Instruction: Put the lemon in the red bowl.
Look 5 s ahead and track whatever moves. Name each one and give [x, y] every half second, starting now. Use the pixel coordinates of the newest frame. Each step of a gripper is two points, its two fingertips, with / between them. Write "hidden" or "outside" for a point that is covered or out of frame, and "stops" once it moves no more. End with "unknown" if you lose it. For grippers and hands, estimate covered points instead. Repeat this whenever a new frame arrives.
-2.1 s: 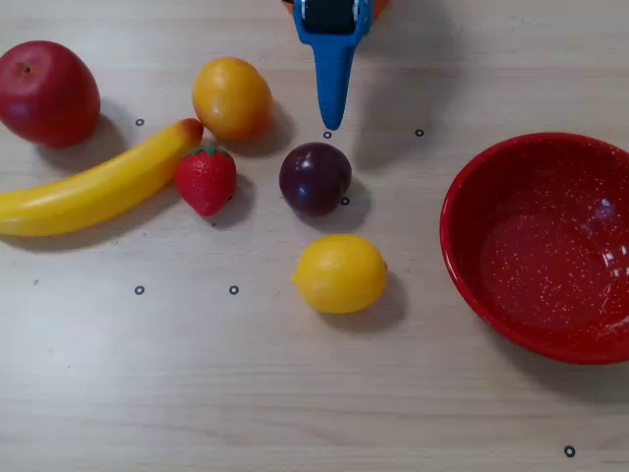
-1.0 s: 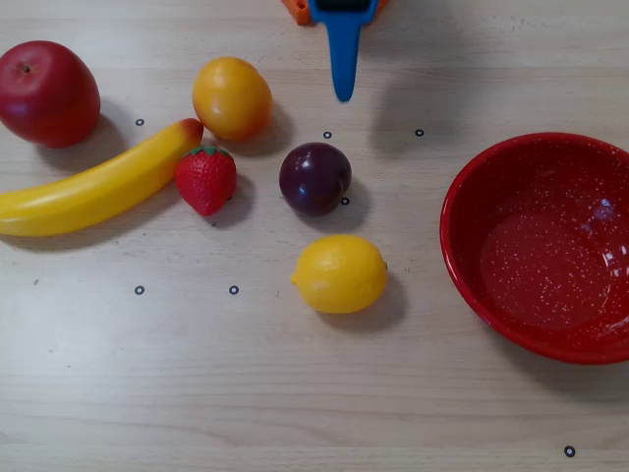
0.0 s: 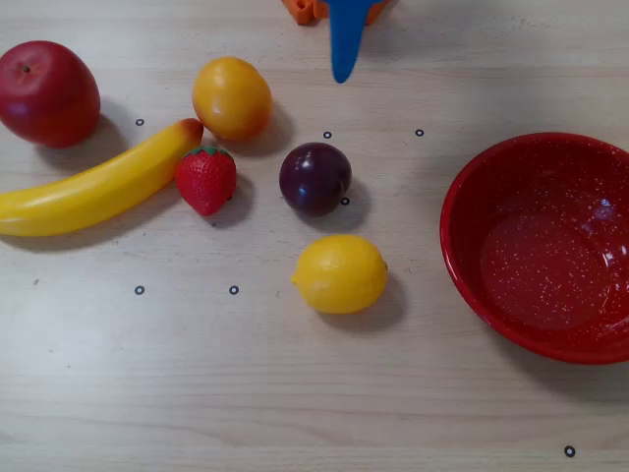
blue gripper: [340, 82]/[343, 61] [330, 150]/[337, 100] [324, 276]/[333, 176] [319, 358]/[332, 230] [318, 381]/[333, 249] [318, 380]/[332, 246] [320, 370]/[332, 247] [320, 355]/[332, 247] [321, 351]/[332, 247] [324, 336]/[333, 245] [323, 330]/[332, 244]

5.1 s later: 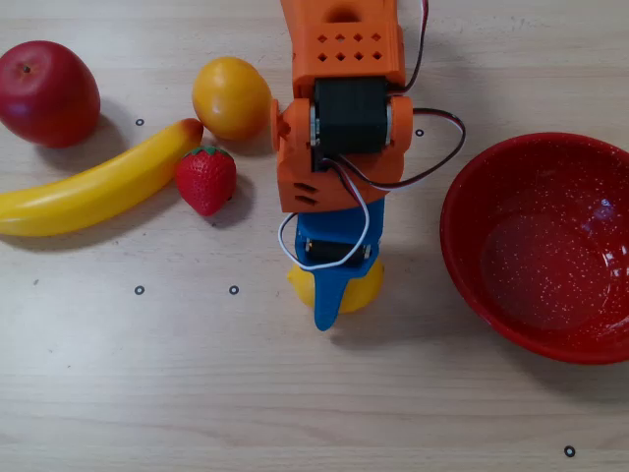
yellow lemon: [336, 273] [335, 234] [342, 176] [488, 148] [591, 150] [601, 204] [573, 253] [584, 276] [594, 280] [587, 265] [584, 265]
blue gripper: [322, 329]/[332, 244] [320, 291]/[331, 208] [319, 237]/[334, 149] [512, 201]/[462, 132] [627, 194]/[550, 144] [626, 244]/[557, 200] [613, 293]/[533, 243] [586, 257]/[539, 228] [510, 196]/[494, 184] [385, 139]/[383, 130] [332, 121]/[333, 114]

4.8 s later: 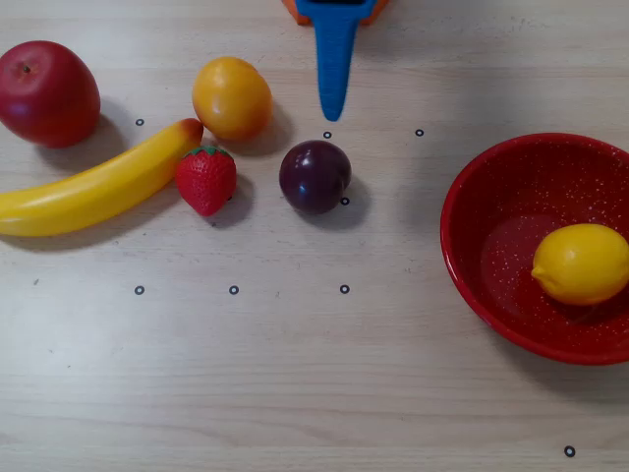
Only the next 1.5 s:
yellow lemon: [582, 264] [587, 267] [592, 270] [595, 271]

